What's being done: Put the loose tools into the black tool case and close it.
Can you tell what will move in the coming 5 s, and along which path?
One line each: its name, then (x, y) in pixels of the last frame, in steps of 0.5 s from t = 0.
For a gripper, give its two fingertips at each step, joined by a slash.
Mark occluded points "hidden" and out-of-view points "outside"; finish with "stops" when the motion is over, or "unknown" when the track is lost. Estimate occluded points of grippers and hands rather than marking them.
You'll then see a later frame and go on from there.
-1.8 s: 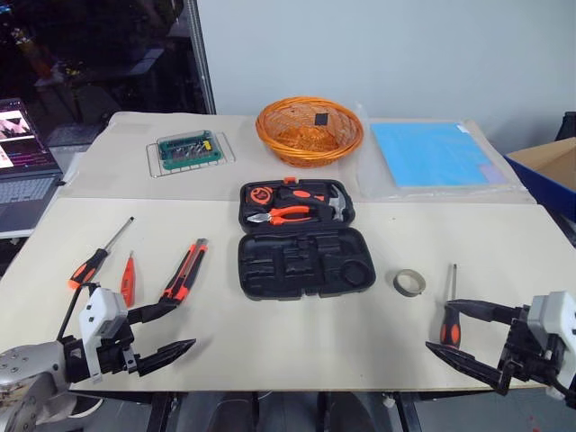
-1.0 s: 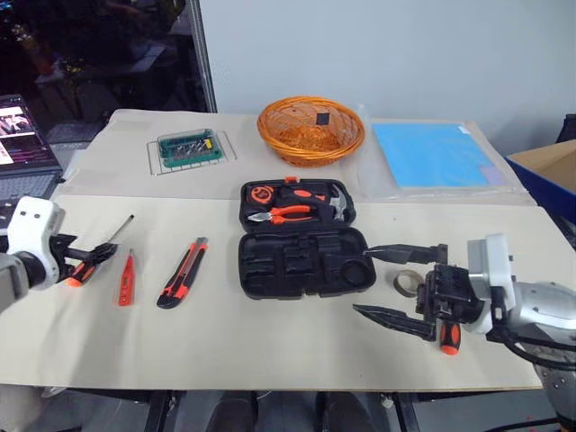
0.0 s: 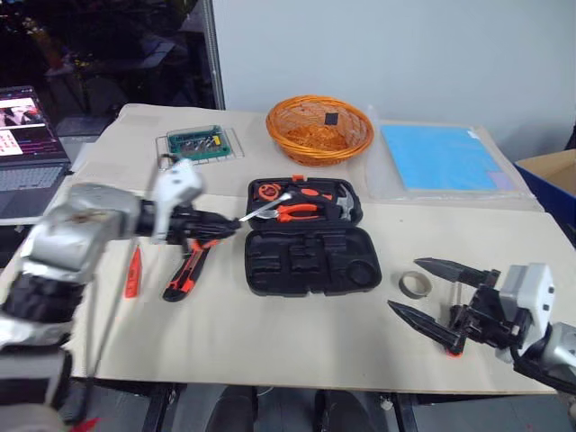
black and orange screwdriver: (239, 221) (271, 230) (288, 229) (291, 229) (292, 232) (291, 231) (289, 230) (284, 230) (279, 231) stops
black and orange screwdriver: (455, 315) (455, 313) (455, 312) (455, 312) (452, 311) (452, 311) (452, 311) (427, 246) (366, 219) (338, 228) (309, 237)
orange voltage tester pen: (134, 272) (134, 272) (134, 272) (136, 273) (138, 276) hidden hidden hidden hidden hidden (116, 284)
orange and black utility knife: (189, 268) (189, 268) (189, 268) hidden (192, 272) (189, 273) (187, 274) (181, 276) (177, 278) stops
roll of tape: (415, 284) (414, 283) (413, 283) (413, 283) (410, 283) (410, 283) (410, 283) (405, 279) (402, 277) stops
black tool case: (311, 238) (308, 236) (302, 228) (305, 229) (304, 232) (303, 232) (301, 231) (297, 230) (293, 229) stops
left gripper: (239, 223)/(236, 231) (261, 229)/(259, 237) (274, 227)/(272, 235) (295, 221)/(293, 227) (290, 234)/(290, 239) (302, 240)/(305, 267) (317, 246)/(321, 289) (291, 239)/(304, 276) (255, 240)/(273, 273) (239, 242)/(259, 275) (224, 243)/(246, 278)
right gripper: (413, 261)/(387, 301) (420, 264)/(389, 307) (424, 267)/(390, 310) (416, 263)/(383, 303) (417, 264)/(383, 303) (433, 294)/(417, 314) (444, 318)/(443, 323) (438, 258)/(433, 267) (386, 224)/(381, 237) (359, 227)/(355, 239) (331, 230)/(330, 241)

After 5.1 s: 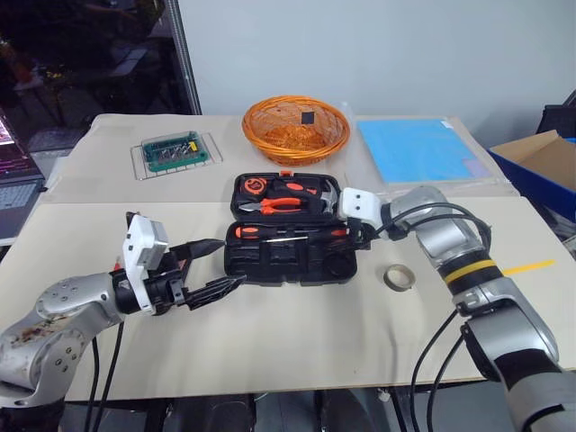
black and orange screwdriver: (275, 232) (278, 230) (284, 230) (280, 231) (279, 231) (282, 231) (290, 231) stops
orange voltage tester pen: (116, 284) (118, 282) (122, 280) (119, 283) (120, 283) (123, 282) (209, 242) (282, 240) (282, 243) (278, 243) (277, 247)
orange and black utility knife: (173, 279) (175, 276) (180, 274) (177, 277) (176, 277) (178, 276) (185, 273) stops
roll of tape: (399, 277) (402, 279) (407, 282) hidden (402, 277) (404, 279) (413, 283) stops
black tool case: (289, 229) (292, 229) (298, 229) (293, 229) (292, 229) (295, 229) (303, 229) stops
left gripper: (226, 242)/(248, 277) (225, 244)/(246, 277) (223, 248)/(243, 281) (207, 240)/(229, 271) (147, 263)/(157, 269) (119, 285)/(136, 284) (197, 247)/(206, 253) (269, 239)/(269, 247) (270, 239)/(269, 247) (267, 238)/(267, 247) (259, 244)/(258, 248)
right gripper: (331, 230)/(330, 240) (329, 236)/(329, 245) (313, 215)/(313, 220) (306, 234)/(306, 239) (329, 238)/(322, 273) (336, 244)/(327, 291) (361, 244)/(343, 291) (407, 254)/(377, 298) (419, 259)/(385, 302) stops

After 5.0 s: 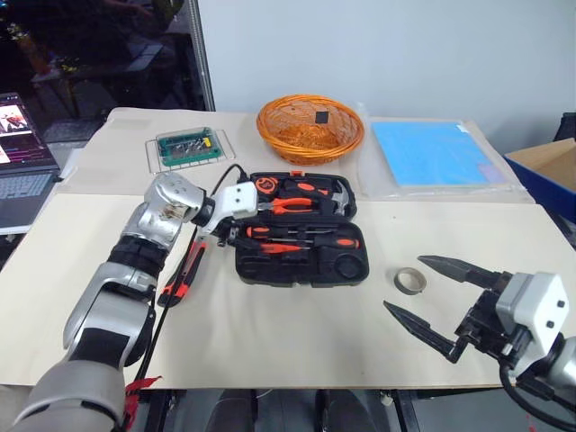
black and orange screwdriver: (288, 230) (291, 231) (291, 232) (291, 233) (292, 233) (292, 233) (293, 234) (295, 236) (295, 238) stops
orange and black utility knife: (184, 272) hidden hidden hidden (202, 270) (259, 267) (292, 267) (289, 273) stops
left gripper: (259, 244)/(258, 248) (284, 239)/(281, 244) (244, 252)/(253, 257) (205, 265)/(225, 270) (194, 271)/(213, 277) (252, 265)/(259, 275) (284, 261)/(284, 275) (296, 242)/(294, 249) (285, 257)/(283, 262) (285, 264)/(284, 274) (296, 259)/(298, 286)
right gripper: (417, 258)/(383, 301) (413, 253)/(380, 296) (398, 247)/(369, 292) (383, 241)/(358, 288) (380, 242)/(358, 290) (413, 260)/(386, 308) (431, 269)/(401, 317) (424, 265)/(395, 313) (413, 261)/(385, 307) (414, 265)/(386, 307) (440, 274)/(411, 303)

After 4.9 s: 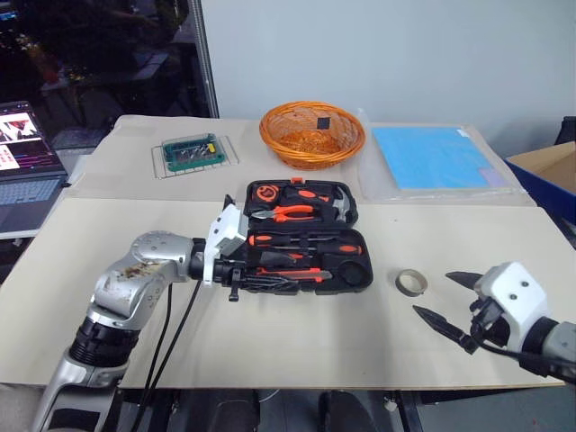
black and orange screwdriver: (292, 239) (290, 239) (289, 239) (291, 238) (292, 238) (291, 238) (288, 238) (285, 255) (282, 282) (280, 277) (279, 240)
black and orange screwdriver: (319, 248) (318, 248) (317, 248) (319, 247) (320, 247) (319, 247) (317, 247) (315, 266) (315, 296) (311, 290) (307, 256)
orange voltage tester pen: (278, 257) (277, 256) (276, 256) (278, 256) (279, 256) (278, 255) (275, 255) (271, 275) (267, 304) (265, 300) (262, 258)
orange and black utility knife: (288, 275) (287, 275) (286, 275) (288, 275) (290, 275) (289, 275) (286, 276) (282, 297) (278, 331) (276, 326) (270, 282)
roll of tape: (411, 283) (408, 274) (405, 266) (371, 264) (358, 273) (355, 274) (353, 273) (352, 296) (354, 333) (351, 323) (338, 288)
black tool case: (303, 238) (303, 237) (302, 237) (305, 236) (306, 236) (305, 235) (302, 235) (300, 253) (298, 281) (295, 270) (296, 226)
left gripper: (297, 259)/(299, 284) (290, 260)/(296, 292) (283, 262)/(292, 299) (269, 266)/(279, 305) (262, 255)/(276, 287) (257, 227)/(268, 245) (250, 204)/(251, 210) (248, 220)/(250, 226) (247, 240)/(248, 246) (238, 232)/(239, 238) (231, 194)/(232, 200)
right gripper: (445, 274)/(412, 306) (423, 272)/(404, 292) (402, 270)/(397, 277) (368, 269)/(365, 275) (356, 264)/(351, 276) (351, 232)/(347, 245) (347, 204)/(347, 209) (350, 222)/(350, 228) (355, 247)/(355, 252) (350, 237)/(351, 242) (365, 215)/(364, 220)

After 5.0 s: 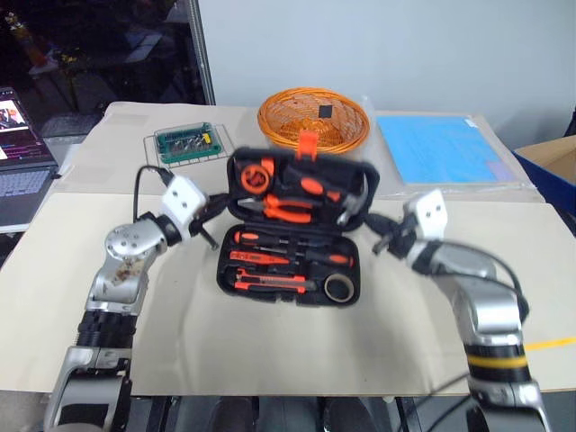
black tool case: (296, 226) (290, 268) (285, 286) (274, 262) (263, 239) (261, 239) (261, 239) (262, 238) (261, 237) (258, 236) (255, 235)
left gripper: (231, 194)/(232, 200) (198, 237)/(202, 253) (198, 278)/(199, 305) (236, 287)/(236, 318) (250, 268)/(254, 295) (249, 271)/(255, 296) (251, 269)/(258, 294) (252, 268)/(259, 293) stops
right gripper: (365, 215)/(364, 220) (390, 272)/(385, 284) (378, 311)/(373, 322) (332, 286)/(330, 290) (321, 245)/(310, 257) (313, 257)/(288, 279) (302, 260)/(284, 274) (300, 258)/(286, 269) (301, 254)/(285, 273) (297, 250)/(286, 264) (292, 246)/(288, 252)

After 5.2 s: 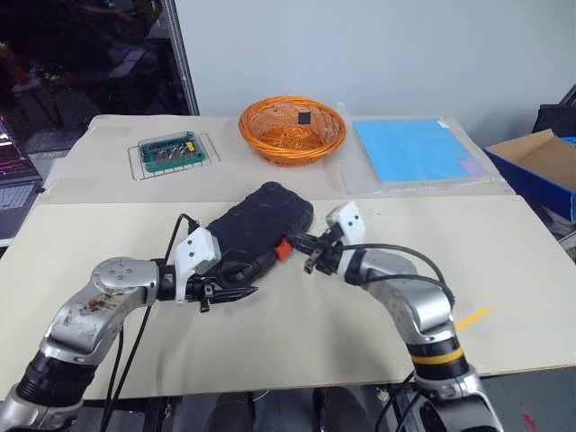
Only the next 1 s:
right gripper: (287, 235)/(286, 239) (295, 247)/(293, 252) (303, 258)/(299, 265)

